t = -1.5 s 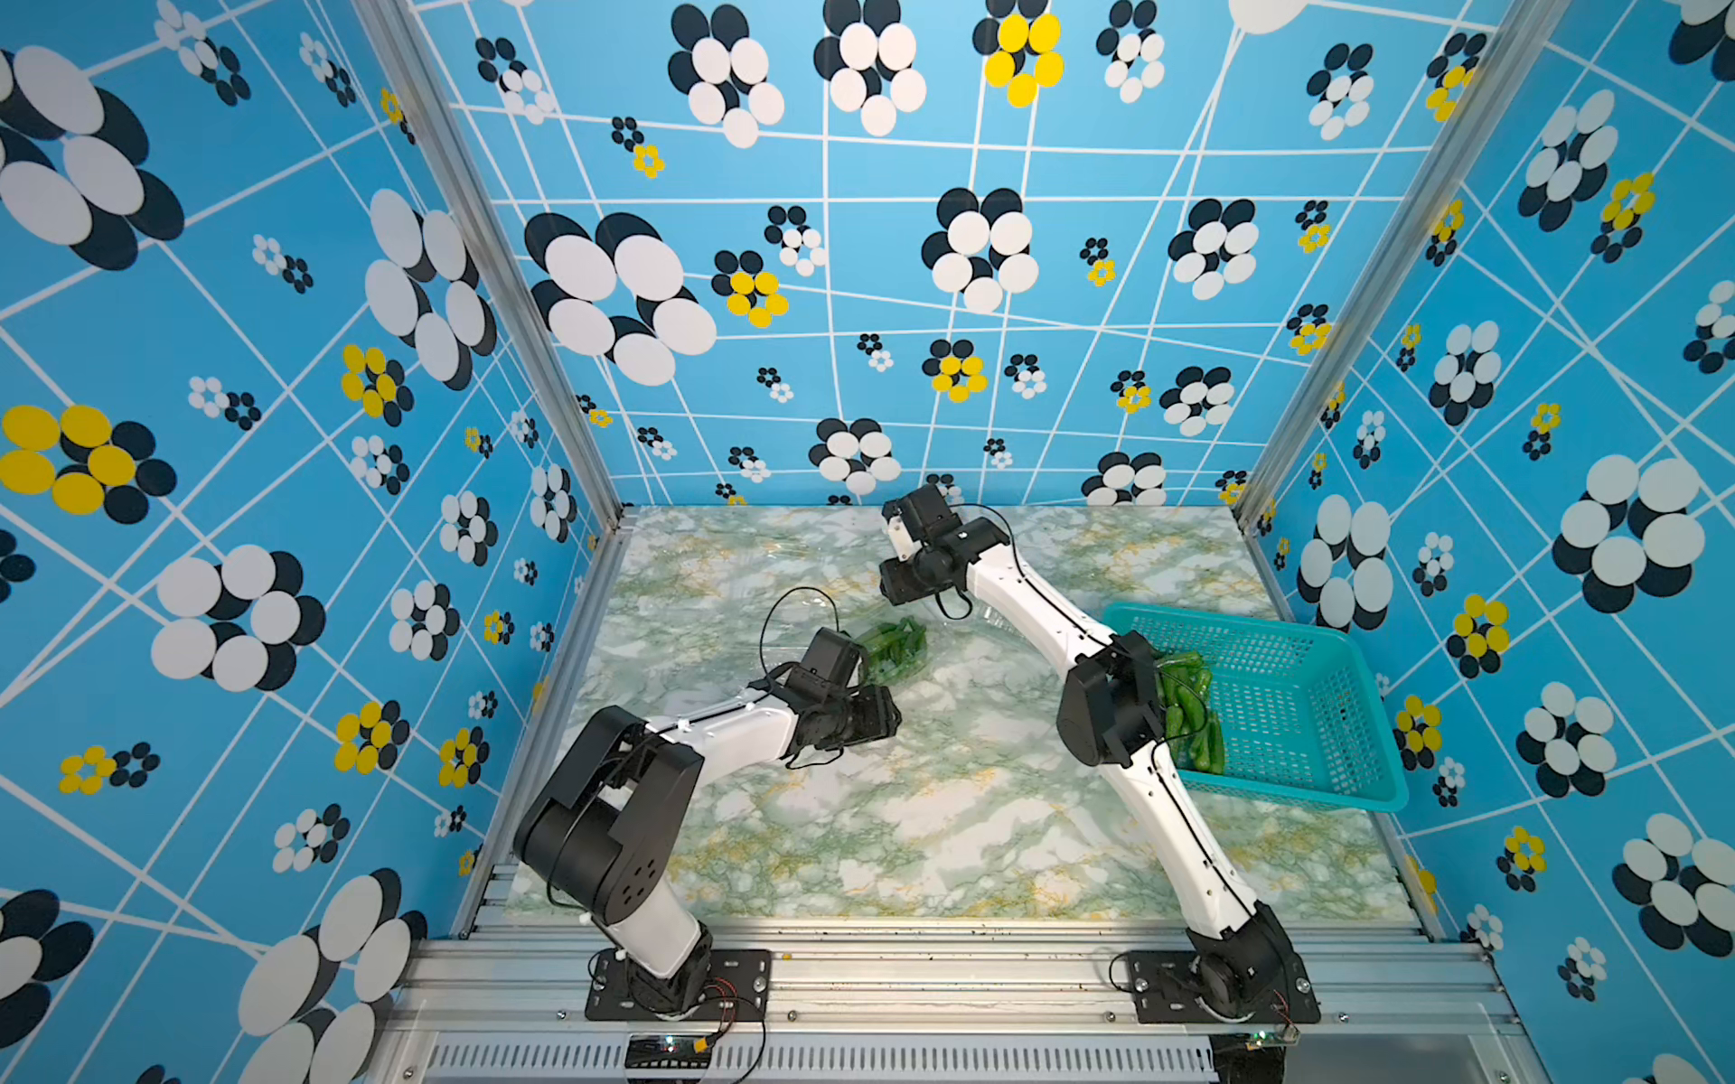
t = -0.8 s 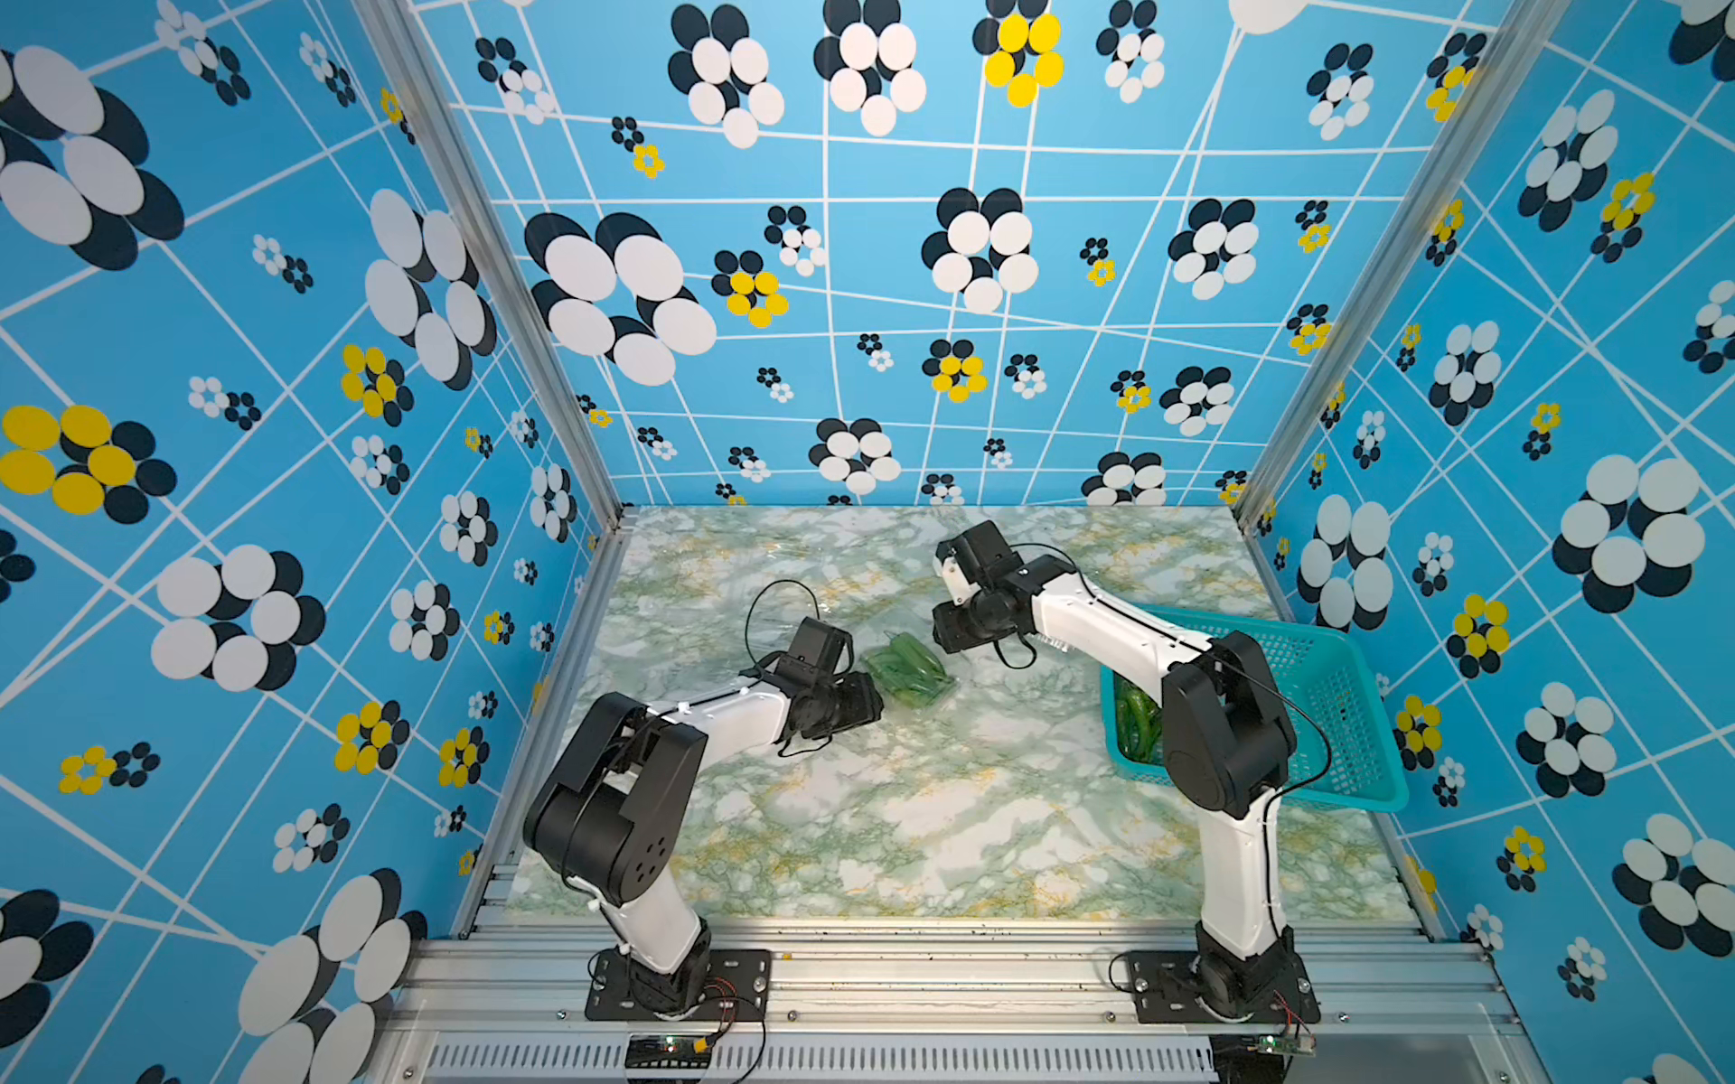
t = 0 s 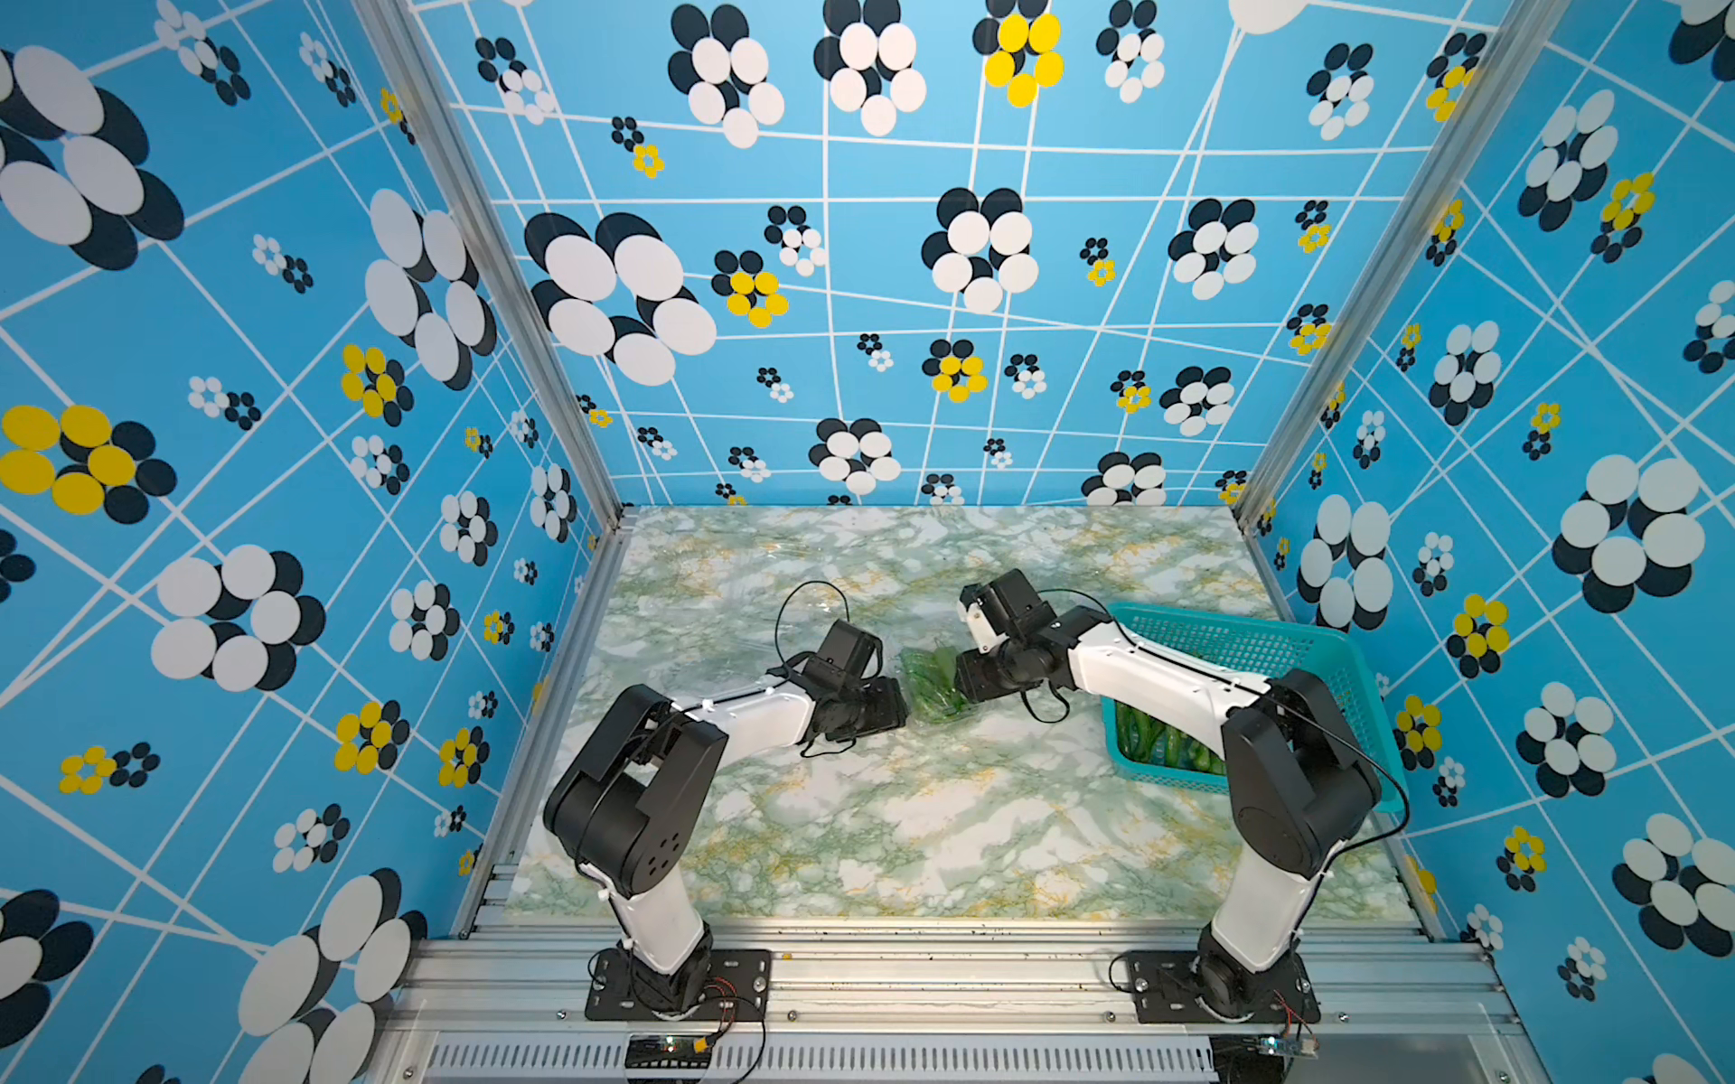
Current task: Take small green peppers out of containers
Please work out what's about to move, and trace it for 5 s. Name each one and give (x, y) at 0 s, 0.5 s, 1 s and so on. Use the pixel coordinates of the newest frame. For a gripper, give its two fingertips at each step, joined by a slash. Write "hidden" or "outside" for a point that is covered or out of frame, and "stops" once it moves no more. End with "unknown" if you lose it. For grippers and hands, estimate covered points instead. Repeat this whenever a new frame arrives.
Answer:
robot's left gripper: (873, 721)/(907, 712) (857, 738)/(895, 730) (844, 667)/(885, 671) (850, 663)/(885, 664) (859, 694)/(882, 689) (869, 717)/(891, 709) (877, 715)/(898, 707) (881, 712)/(900, 703) (886, 710)/(898, 704) stops
robot's right gripper: (956, 685)/(982, 678) (978, 720)/(1018, 708) (975, 687)/(1015, 670) (960, 679)/(996, 665) (949, 658)/(985, 646) (955, 653)/(990, 646) (949, 662)/(982, 658) (944, 671)/(974, 669) (934, 675)/(964, 671) (930, 661)/(968, 643) (895, 716)/(929, 694)

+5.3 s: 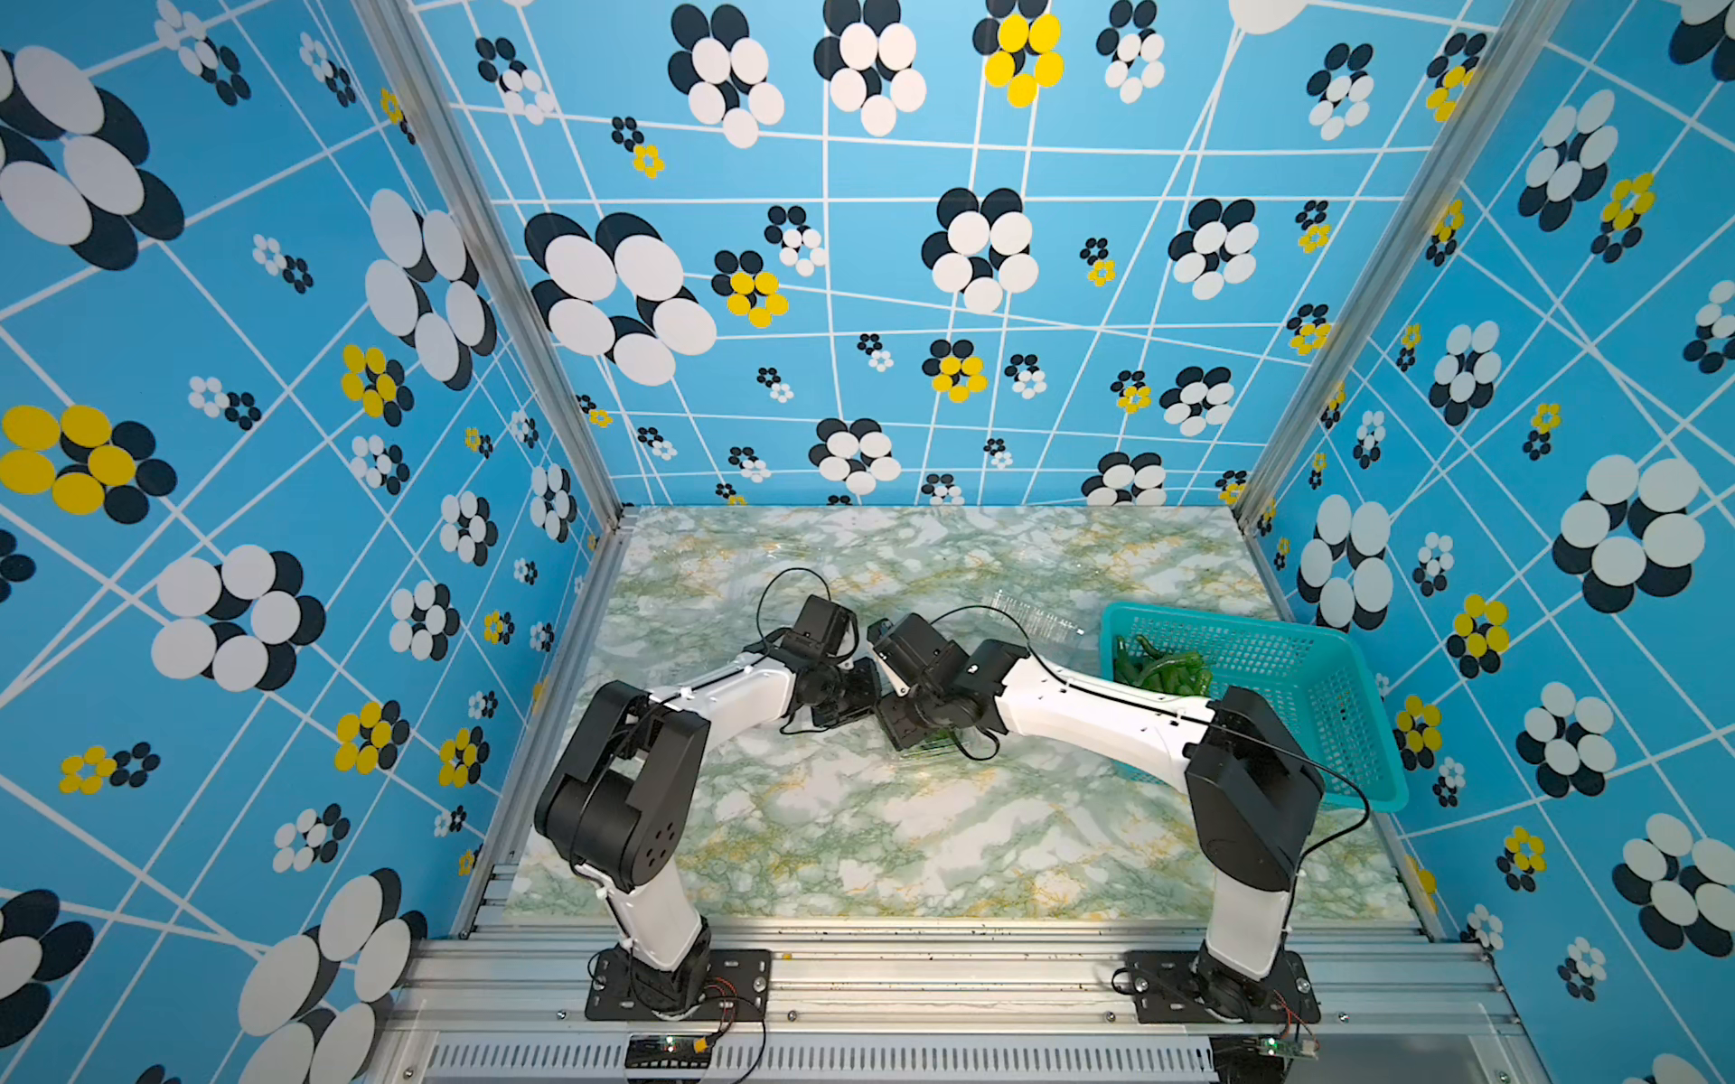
robot's left gripper: (881, 706)/(884, 704) (880, 705)/(884, 703) (875, 699)/(878, 697) (874, 699)/(878, 697) (883, 699)/(885, 698) (874, 696)/(877, 694) (867, 693)/(871, 691) (867, 693)/(872, 691) (863, 694)/(877, 688) (850, 681)/(871, 674) (834, 673)/(858, 665)
robot's right gripper: (883, 723)/(917, 702) (884, 725)/(916, 707) (882, 718)/(906, 706) (893, 710)/(894, 709) (922, 684)/(922, 684) (973, 635)/(974, 635) (1019, 623)/(1057, 619) (1007, 623)/(1044, 614) (904, 700)/(930, 682) (893, 712)/(916, 693) (892, 717)/(905, 706)

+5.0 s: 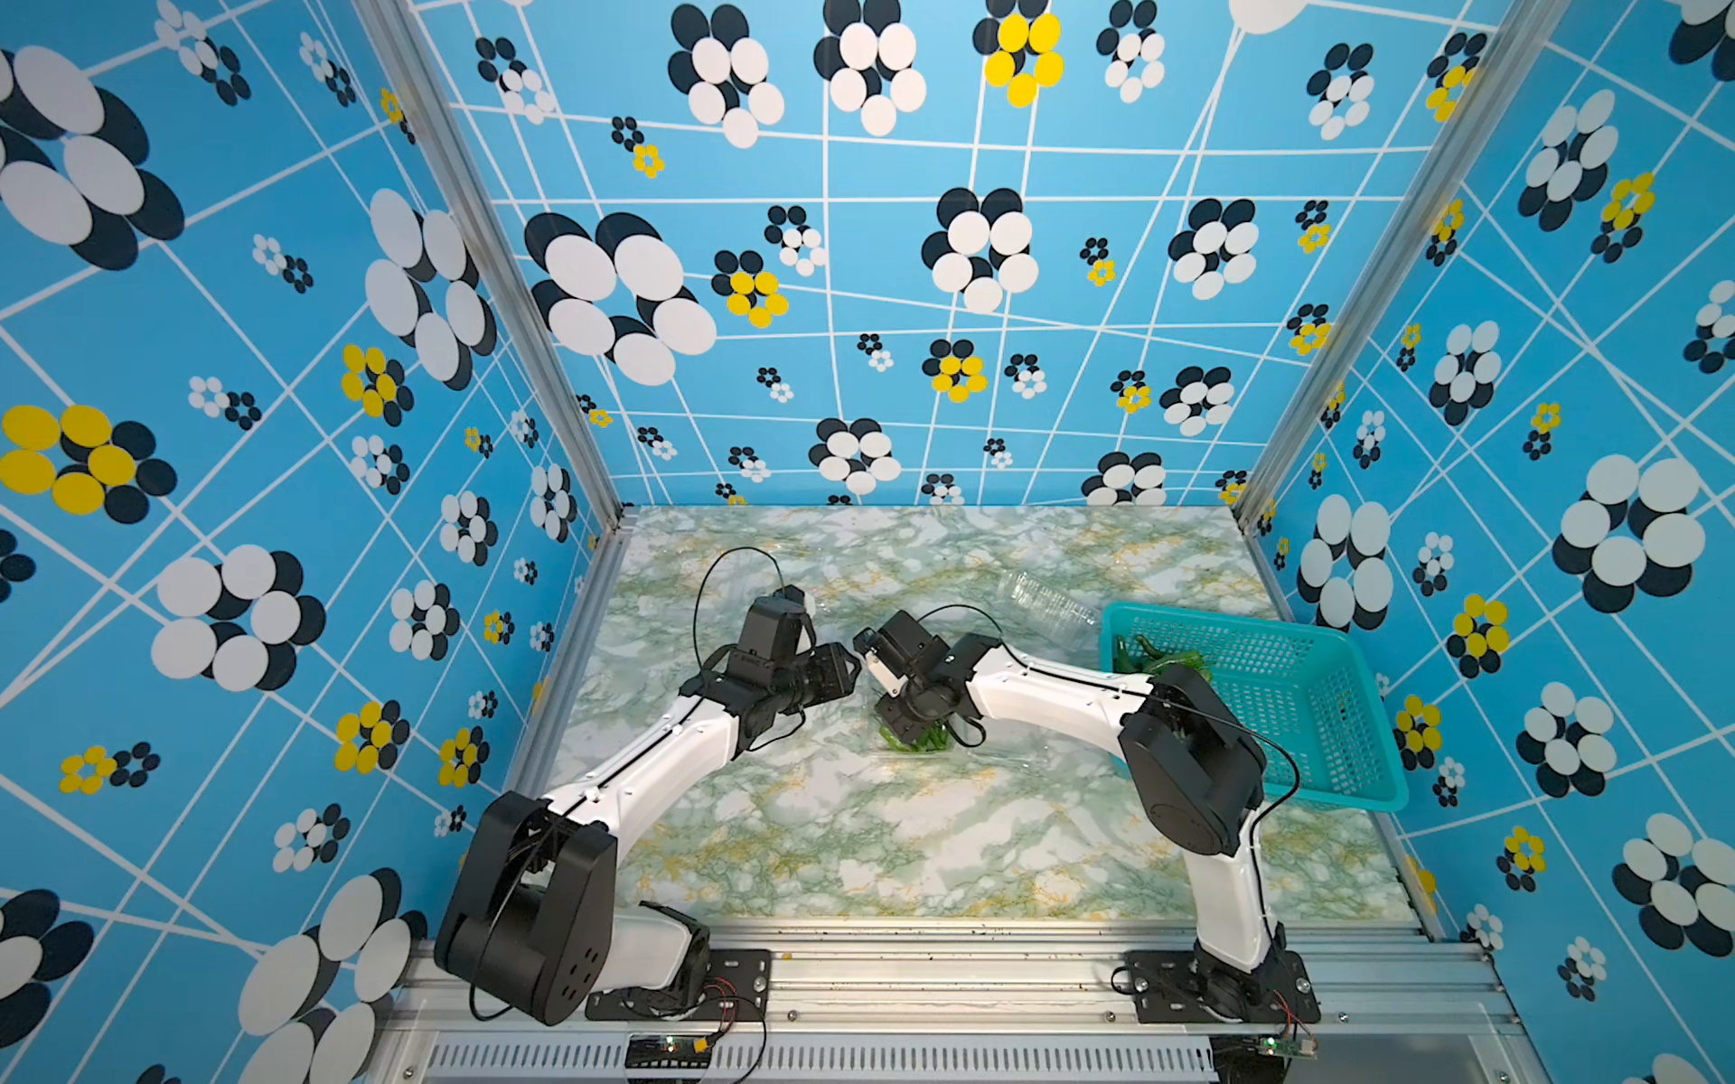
small green pepper: hidden hidden (989, 621) (1121, 628) hidden hidden (1149, 659) stops
robot's left gripper: (834, 673)/(858, 665) (835, 669)/(858, 661) (857, 670)/(880, 665) (937, 687)/(959, 691) (935, 692)/(960, 696) (874, 669)/(901, 667) (825, 670)/(853, 663) (822, 673)/(850, 665) (823, 675)/(851, 667) (831, 673)/(857, 665) (891, 686)/(917, 689)
robot's right gripper: (892, 717)/(905, 706) (903, 710)/(906, 707) (990, 633)/(995, 631) (1191, 626)/(1197, 627) (1156, 662)/(1192, 670) (1049, 642)/(1081, 643) (922, 684)/(946, 677) (911, 707)/(932, 701) (915, 707)/(930, 703) (923, 704)/(928, 702) (1014, 635)/(1021, 634)

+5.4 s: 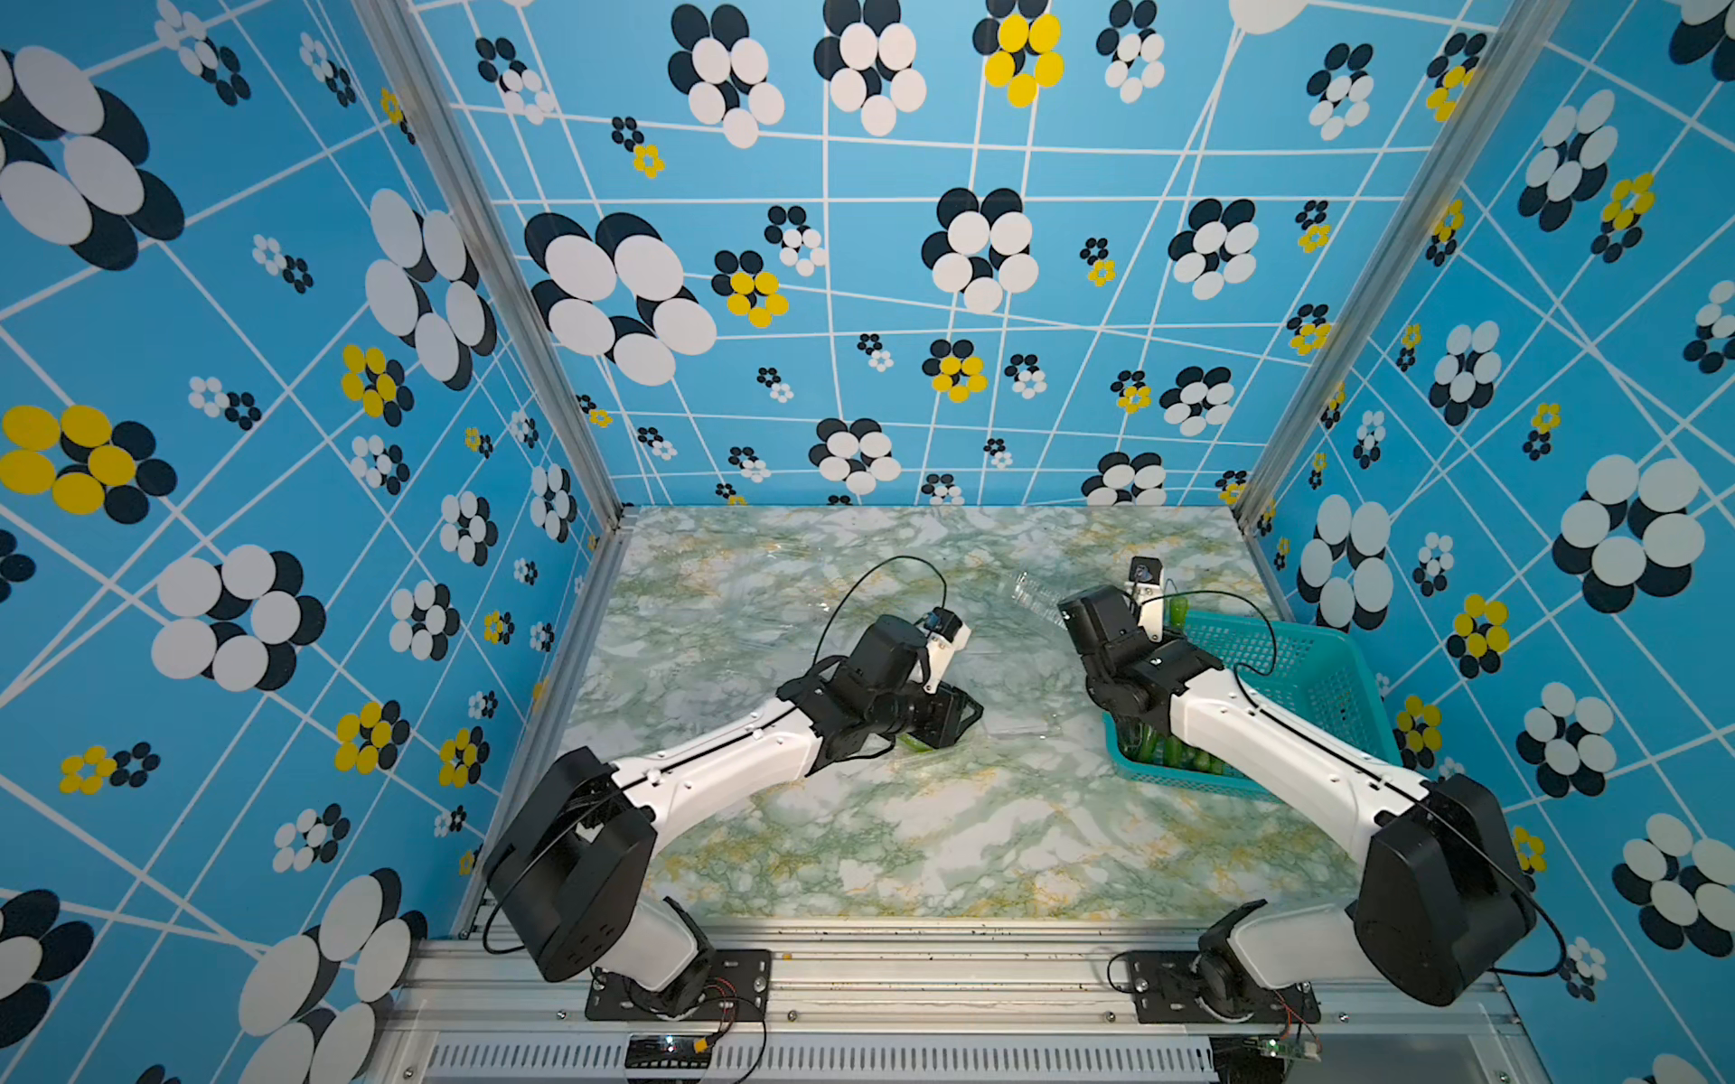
small green pepper: (1177, 612) hidden hidden hidden (1179, 659) (1179, 659) hidden hidden hidden hidden (1179, 659)
small green pepper: hidden hidden hidden hidden (914, 689) (916, 696) hidden hidden hidden hidden (1187, 664)
robot's left gripper: (957, 701)/(981, 713) (985, 729)/(1010, 746) (934, 681)/(966, 697) (829, 674)/(863, 671) (841, 678)/(874, 675) (849, 681)/(880, 678) (850, 681)/(882, 678) (883, 678)/(913, 678) (991, 717)/(1017, 734) (977, 722)/(1006, 740) (920, 681)/(955, 696)
robot's right gripper: (1150, 632)/(1157, 633) (1160, 667)/(1182, 672) (1107, 631)/(1146, 636) (932, 697)/(958, 685) (917, 707)/(940, 692) (915, 709)/(931, 698) (923, 706)/(930, 701) (969, 656)/(976, 651) (1159, 617)/(1170, 618) (1160, 651)/(1183, 653) (1082, 641)/(1116, 643)

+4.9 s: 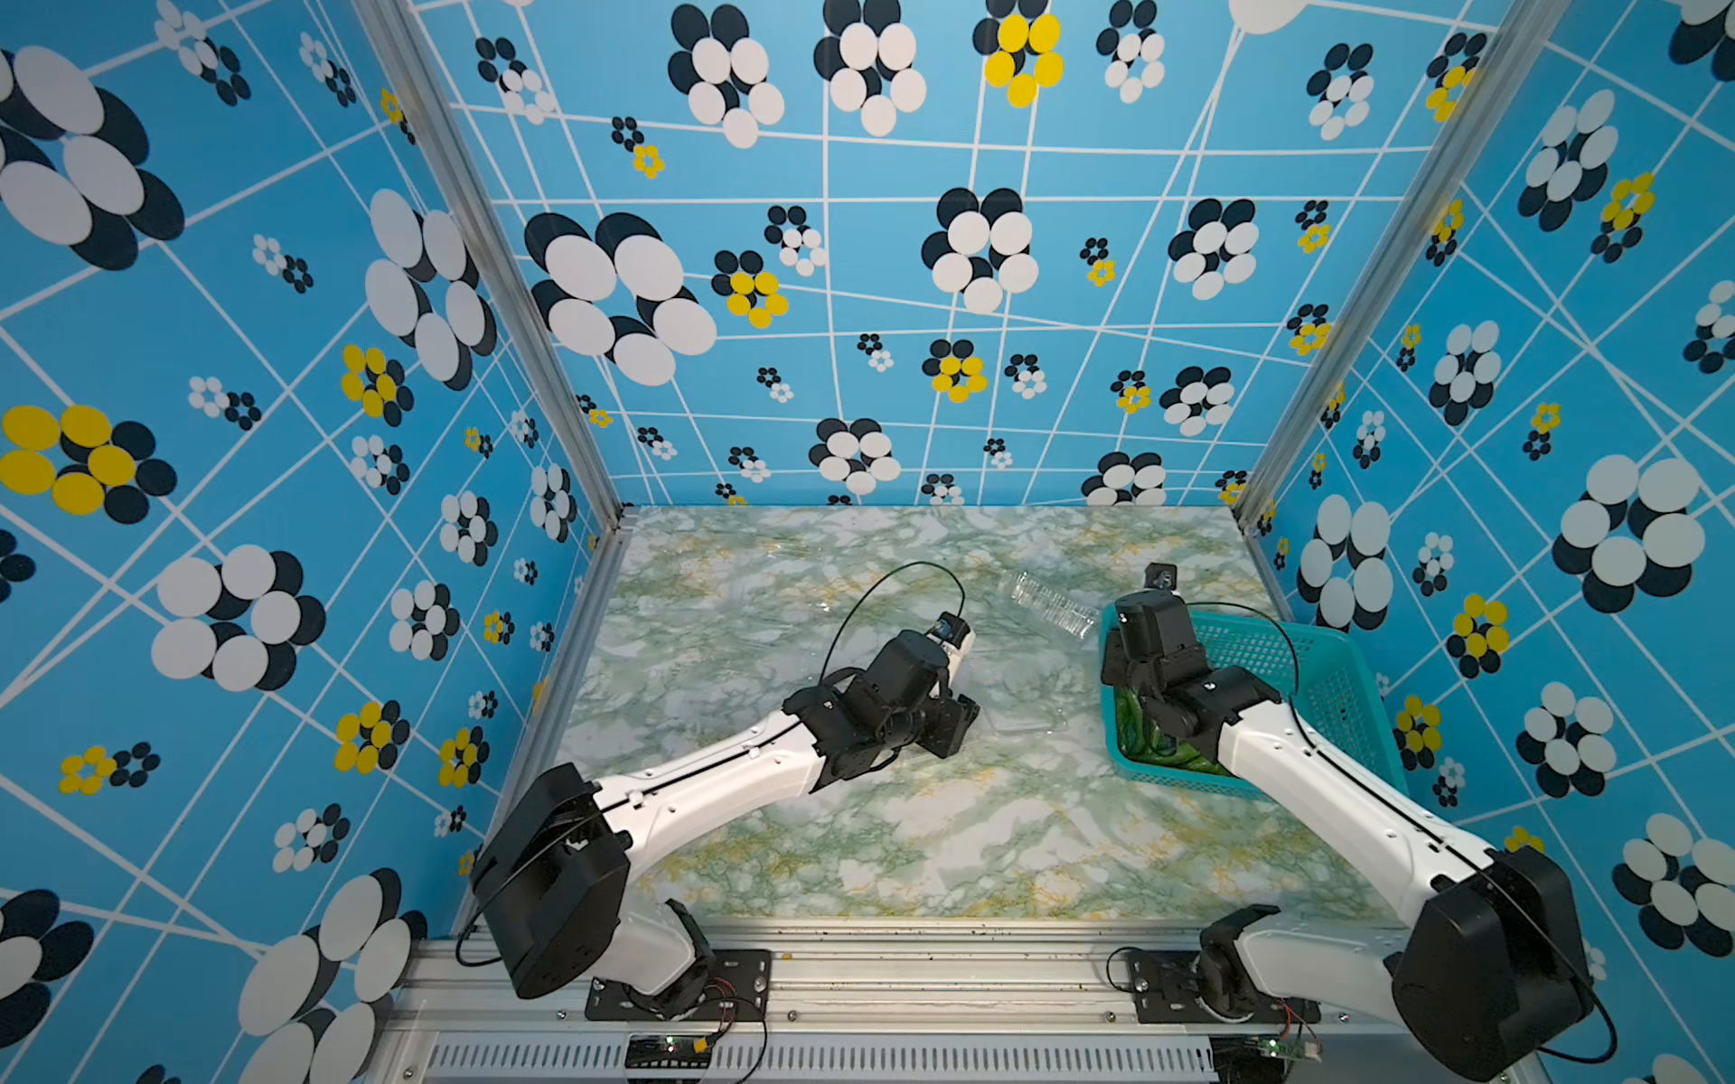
small green pepper: hidden (922, 730) (922, 729) (915, 729) (922, 700) (1030, 652) (1149, 672) (1146, 682) (1144, 688) hidden hidden
robot's left gripper: (943, 693)/(976, 711) (822, 666)/(856, 661) (838, 691)/(870, 685) (840, 690)/(872, 684) (851, 686)/(880, 681) (934, 699)/(962, 706) (1006, 728)/(1032, 746) (1003, 737)/(1030, 755) (921, 676)/(957, 693) (764, 648)/(834, 663) (711, 662)/(778, 668)
robot's right gripper: (1118, 638)/(1155, 642) (941, 694)/(966, 681) (926, 719)/(947, 703) (934, 717)/(940, 712) (946, 710)/(949, 707) (1058, 633)/(1062, 632) (1201, 637)/(1206, 638) (1163, 657)/(1215, 671) (1142, 633)/(1215, 655) (1132, 637)/(1204, 651) (1115, 649)/(1186, 649)

